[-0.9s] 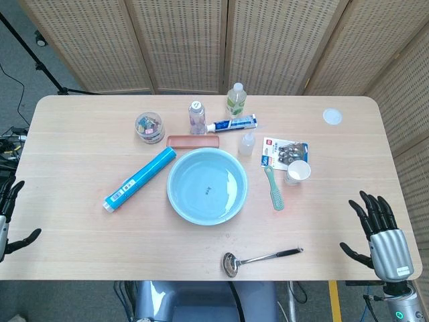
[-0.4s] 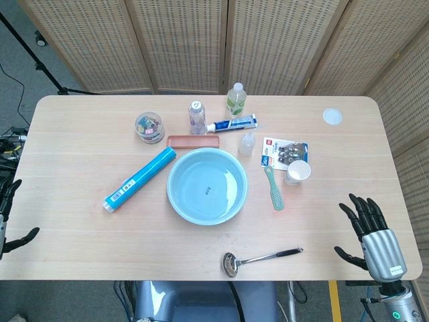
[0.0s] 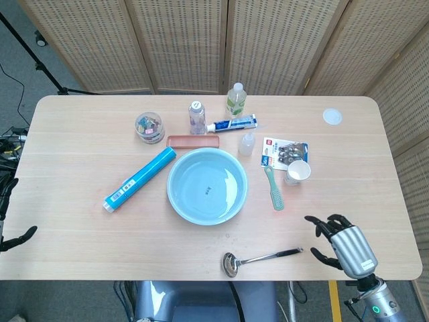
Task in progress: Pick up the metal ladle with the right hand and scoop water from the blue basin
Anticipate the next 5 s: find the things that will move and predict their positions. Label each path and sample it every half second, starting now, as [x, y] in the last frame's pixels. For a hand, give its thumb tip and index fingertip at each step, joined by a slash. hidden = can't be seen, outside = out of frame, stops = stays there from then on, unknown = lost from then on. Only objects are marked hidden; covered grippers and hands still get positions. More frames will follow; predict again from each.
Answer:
metal ladle with black handle: [259, 260] [259, 260] [259, 260] [259, 260] [259, 260] [258, 260] [257, 262] [263, 263] [271, 247] [276, 229] [274, 210]
right robot hand: [312, 249]/[306, 217] [288, 258]/[277, 238] [285, 254]/[274, 237] [282, 258]/[275, 244] [282, 259]/[275, 247] [280, 254]/[277, 250] [279, 254]/[276, 252] [284, 249]/[281, 244] [293, 237]/[290, 231] [300, 222]/[297, 215] [299, 206]/[296, 198]

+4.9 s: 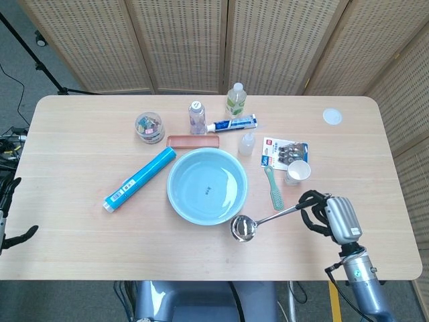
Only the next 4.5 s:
metal ladle with black handle: [277, 215] [261, 190] [246, 168] [241, 165] [241, 166] [240, 172] [237, 183] [237, 187] [242, 181] [248, 174]
right robot hand: [302, 211]/[300, 203] [284, 185]/[282, 178] [267, 164]/[265, 157] [260, 161]/[258, 155] [258, 161]/[255, 154] [255, 166]/[252, 157] [253, 175]/[249, 167] [256, 178]/[254, 171] [261, 174]/[260, 167] [265, 169]/[264, 163]

